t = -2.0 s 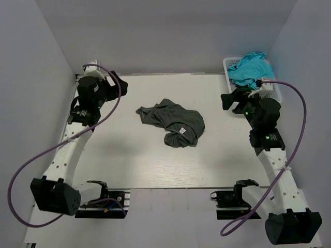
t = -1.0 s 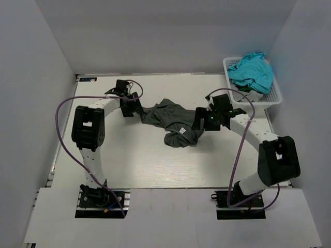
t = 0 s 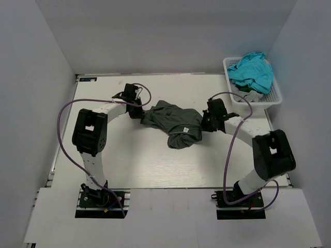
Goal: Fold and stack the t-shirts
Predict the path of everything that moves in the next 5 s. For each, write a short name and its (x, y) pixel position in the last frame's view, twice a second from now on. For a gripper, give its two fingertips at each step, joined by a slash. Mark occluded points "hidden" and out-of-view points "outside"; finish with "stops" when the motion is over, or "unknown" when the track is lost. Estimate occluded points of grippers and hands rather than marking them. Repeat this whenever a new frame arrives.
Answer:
dark green t-shirt: (176, 122) (163, 105) (163, 105) (159, 115) (163, 120) (163, 120) (163, 120) (163, 120) (167, 115) (175, 105) (179, 112)
robot's left gripper: (143, 117)/(143, 117) (116, 90)/(116, 90) (96, 85)/(96, 85) (103, 85)/(103, 85) (115, 101)/(129, 94) (116, 128)/(131, 121) (130, 153)/(144, 149) (141, 148)/(141, 148) (139, 116)/(139, 116) (106, 69)/(106, 69) (75, 78)/(75, 78)
robot's right gripper: (201, 129)/(201, 129) (225, 98)/(225, 98) (239, 89)/(239, 89) (232, 93)/(232, 93) (195, 96)/(210, 98) (206, 126)/(221, 129) (209, 146)/(225, 150) (206, 142)/(209, 142) (217, 111)/(217, 111) (257, 69)/(257, 69) (288, 71)/(288, 71)

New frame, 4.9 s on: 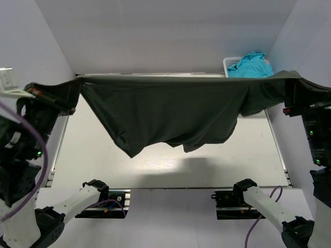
dark green t-shirt: (179, 108) (178, 122) (176, 127) (175, 129) stops
robot's left gripper: (81, 76)/(81, 76) (94, 74)/(94, 74) (126, 98)/(137, 94) (120, 100)/(135, 95) (128, 137)/(142, 131) (133, 143)/(146, 137) (135, 145)/(147, 141) (140, 144)/(142, 143) (139, 141)/(139, 141) (134, 133)/(134, 133) (133, 134)/(133, 134)
robot's right gripper: (288, 69)/(288, 69) (267, 64)/(267, 64) (206, 81)/(206, 81) (197, 85)/(212, 85) (206, 115)/(221, 118) (208, 116)/(223, 119) (209, 116)/(224, 119) (209, 116)/(224, 120) (210, 121)/(226, 124) (210, 148)/(225, 152) (205, 162)/(214, 165)

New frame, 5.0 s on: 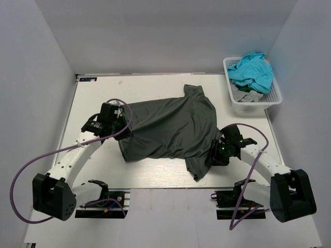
dark green t-shirt: (174, 131) (175, 130) (176, 130) (176, 130) (176, 130) (174, 129) (172, 121) (181, 114) (179, 133) (176, 144) (175, 146)
robot's left gripper: (133, 135)/(133, 135) (132, 135)/(132, 135) (132, 134)/(132, 134) (132, 134)/(132, 134) (132, 135)/(132, 135) (132, 132)/(132, 132) (128, 109)/(128, 109) (107, 90)/(107, 90) (112, 94)/(112, 94) (122, 120)/(137, 114) (128, 142)/(143, 136)
robot's right gripper: (205, 162)/(213, 164) (220, 143)/(220, 143) (221, 144)/(237, 149) (218, 159)/(230, 165) (220, 160)/(223, 161) (224, 145)/(224, 145) (242, 105)/(242, 105) (280, 86)/(280, 86) (261, 91)/(261, 91) (228, 117)/(228, 117) (227, 118)/(227, 118)

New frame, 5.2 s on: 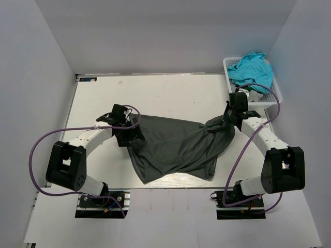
dark green t-shirt: (175, 146) (175, 146) (175, 146) (175, 146) (175, 146) (175, 146) (175, 146) (175, 146) (176, 144) (180, 136) (179, 102)
robot's left gripper: (131, 145)/(145, 139) (135, 146)/(147, 141) (136, 150)/(145, 147) (138, 148)/(145, 146) (135, 148)/(142, 146) (136, 147)/(143, 145) (137, 147)/(145, 145) (141, 147)/(141, 147) (141, 137)/(141, 137) (136, 112)/(136, 112) (109, 70)/(109, 70)
robot's right gripper: (227, 118)/(227, 118) (227, 119)/(227, 119) (227, 119)/(227, 119) (227, 119)/(227, 119) (227, 119)/(227, 119) (227, 120)/(227, 120) (227, 120)/(227, 120) (227, 120)/(227, 120) (228, 120)/(228, 120) (236, 105)/(236, 105) (262, 74)/(262, 74)

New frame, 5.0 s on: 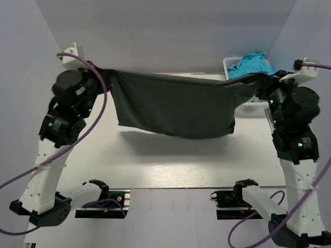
dark green t-shirt: (178, 102) (182, 105) (179, 127) (172, 145) (173, 135) (169, 126) (170, 131) (171, 134) stops
robot's left gripper: (109, 69)/(109, 69) (70, 58)/(70, 58) (54, 75)/(54, 75) (109, 92)/(109, 92) (121, 97)/(121, 97) (123, 87)/(123, 87) (120, 95)/(120, 95) (118, 108)/(119, 108) (107, 111)/(122, 105) (122, 101)/(137, 96) (123, 115)/(137, 110)
robot's right gripper: (262, 73)/(262, 73) (307, 58)/(307, 58) (313, 71)/(313, 71) (236, 86)/(236, 86) (218, 89)/(218, 89) (213, 82)/(213, 82) (218, 95)/(218, 95) (217, 121)/(217, 121) (213, 123)/(223, 125) (212, 104)/(220, 105) (214, 109)/(214, 109)

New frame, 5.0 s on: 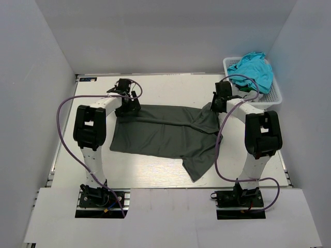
robot's left gripper: (123, 115)/(137, 110) (120, 117)/(133, 112) (118, 120)/(132, 114) (118, 116)/(132, 110) (121, 114)/(134, 108) (119, 114)/(133, 108) (118, 109)/(131, 104) (104, 125)/(118, 115) (105, 156)/(117, 144) (110, 153)/(115, 148) (114, 149)/(114, 149)
robot's right gripper: (215, 110)/(215, 110) (222, 116)/(222, 116) (216, 113)/(218, 114) (202, 98)/(215, 100) (195, 106)/(207, 109) (201, 105)/(212, 110) (201, 103)/(213, 107) (195, 117)/(210, 116) (194, 172)/(210, 169) (193, 172)/(205, 170) (199, 171)/(199, 171)

